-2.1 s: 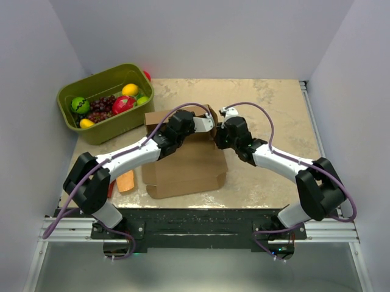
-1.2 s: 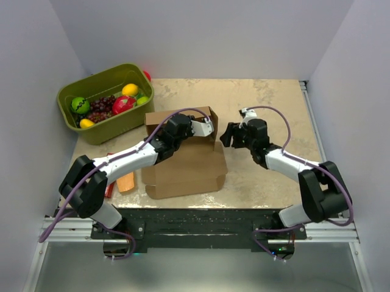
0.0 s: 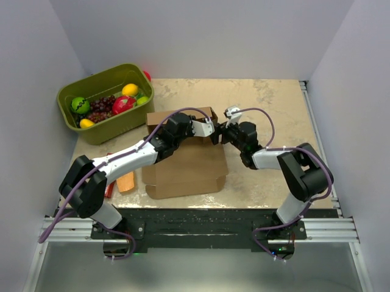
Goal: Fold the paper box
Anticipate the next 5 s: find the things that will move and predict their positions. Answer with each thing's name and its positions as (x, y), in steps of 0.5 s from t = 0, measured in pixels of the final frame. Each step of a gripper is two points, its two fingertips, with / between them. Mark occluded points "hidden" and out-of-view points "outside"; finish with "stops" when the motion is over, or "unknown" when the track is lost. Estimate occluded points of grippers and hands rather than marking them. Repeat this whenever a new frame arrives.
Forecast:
brown cardboard box: (185, 154) (186, 153) (189, 153) (192, 154) (192, 156) (193, 163) (194, 170) (198, 173) (204, 176) stops
robot's left gripper: (182, 118)/(183, 121) (183, 118)/(184, 121) (186, 118)/(186, 120) (189, 118)/(189, 121) (187, 111)/(195, 130) (182, 113)/(191, 135) (182, 123)/(187, 138) (184, 125)/(185, 127) stops
robot's right gripper: (208, 131)/(220, 125) (205, 128)/(214, 123) (206, 123)/(214, 120) (210, 120)/(216, 119) (214, 120)/(218, 119) (220, 131)/(222, 130) (222, 136)/(223, 135) (219, 134)/(223, 133) (216, 136)/(221, 134) (220, 134)/(220, 134) (220, 133)/(221, 132)

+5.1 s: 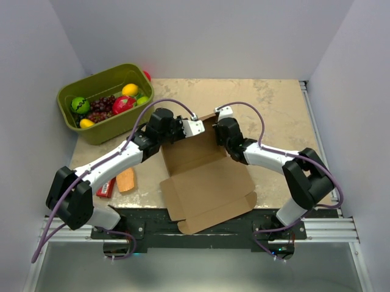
brown cardboard box: (204, 175) (206, 175) (213, 172) (210, 163) (208, 159) (207, 162) (205, 165) (212, 154) (221, 143) stops
robot's left gripper: (185, 127)/(185, 128) (186, 126)/(186, 127) (177, 132)/(177, 132) (169, 136)/(170, 136) (167, 140)/(167, 140) (166, 141)/(167, 142) (155, 128)/(171, 139) (156, 119)/(173, 133) (135, 121)/(157, 127) (139, 158)/(157, 156) (125, 177)/(143, 172)
robot's right gripper: (220, 133)/(221, 132) (214, 136)/(230, 133) (229, 121)/(249, 121) (237, 132)/(259, 132) (247, 150)/(269, 152) (246, 156)/(253, 156) (245, 149)/(245, 149) (246, 128)/(246, 128) (243, 119)/(261, 119) (246, 95)/(268, 98) (247, 95)/(268, 97)

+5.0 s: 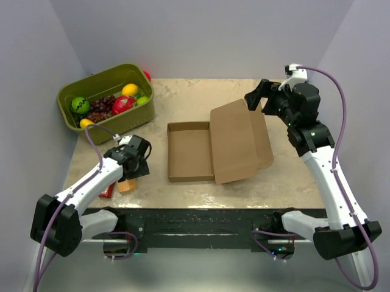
orange sponge: (126, 180) (126, 180) (126, 179) (132, 170) (144, 159) (155, 165) (157, 167) (157, 167) (156, 166) (154, 158) (169, 154)
robot's left gripper: (126, 177)/(142, 173) (125, 178)/(136, 175) (130, 174)/(130, 174) (137, 170)/(137, 170) (147, 149)/(147, 149) (170, 146)/(170, 146) (141, 160)/(160, 158) (145, 163)/(165, 162) (147, 166)/(165, 166) (145, 159)/(160, 158) (169, 148)/(184, 148)

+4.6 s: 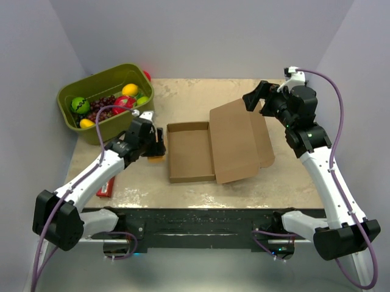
orange sponge: (156, 150) (174, 156) (178, 163) stops
red rectangular carton: (107, 176) (107, 176) (107, 176) (107, 176) (107, 176) (108, 175) (109, 175) (116, 169) (132, 152) (154, 137) (162, 136)
robot's left gripper: (150, 149)/(165, 149) (171, 151)/(185, 151) (171, 163)/(186, 162) (168, 158)/(187, 158) (122, 146)/(144, 147) (104, 151)/(125, 151) (98, 161)/(119, 159) (109, 160)/(121, 159) (127, 149)/(137, 148) (145, 125)/(145, 125) (152, 117)/(165, 117)

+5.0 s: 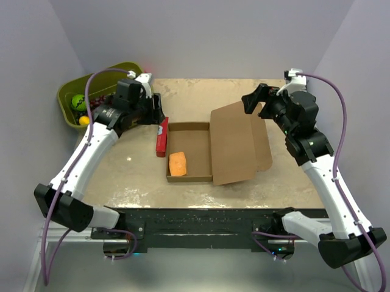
red rectangular carton: (162, 136) (162, 136) (162, 137) (161, 137) (158, 126) (187, 138) (199, 150) (203, 155) stops
robot's left gripper: (152, 117)/(165, 117) (148, 131)/(162, 132) (152, 135)/(166, 137) (158, 137)/(166, 138) (153, 129)/(161, 130) (190, 141)/(198, 142) (196, 154)/(204, 154) (196, 157)/(208, 158) (190, 134)/(208, 137) (159, 136)/(177, 138) (161, 154)/(177, 154)
robot's right gripper: (244, 96)/(266, 98) (246, 96)/(268, 98) (246, 96)/(269, 98) (246, 96)/(268, 98) (245, 96)/(268, 98) (245, 96)/(267, 99) (247, 96)/(269, 98) (247, 96)/(269, 99) (254, 95)/(278, 98) (261, 115)/(283, 118) (253, 123)/(272, 125)

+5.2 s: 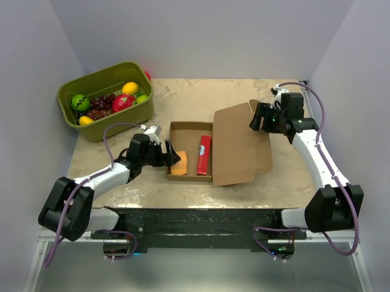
brown cardboard box: (222, 145) (226, 143) (221, 144) (213, 150) (211, 151) (209, 154) (208, 157) (208, 157) (207, 156) (203, 152) (200, 150)
orange sponge: (179, 163) (196, 169) (210, 174) (207, 177) (208, 179) (209, 185) (208, 189) (208, 191) (205, 190) stops
red rectangular carton: (204, 155) (215, 156) (222, 156) (217, 157) (216, 158) (214, 163) (212, 166) (211, 168) (208, 167) (205, 165) (203, 164)
robot's left gripper: (165, 158)/(180, 158) (188, 169)/(203, 171) (196, 172)/(210, 177) (159, 139)/(177, 144) (163, 126)/(178, 135) (161, 125)/(174, 136) (166, 116)/(177, 129) (174, 120)/(179, 127) (178, 123)/(178, 123) (169, 124)/(169, 124) (165, 124)/(165, 124)
robot's right gripper: (250, 125)/(265, 127) (239, 114)/(249, 114) (227, 114)/(236, 111) (207, 120)/(211, 116) (204, 122)/(207, 117) (203, 126)/(205, 121) (203, 129)/(204, 124) (202, 128)/(203, 123) (203, 123)/(205, 118) (209, 116)/(222, 107) (235, 122)/(252, 115)

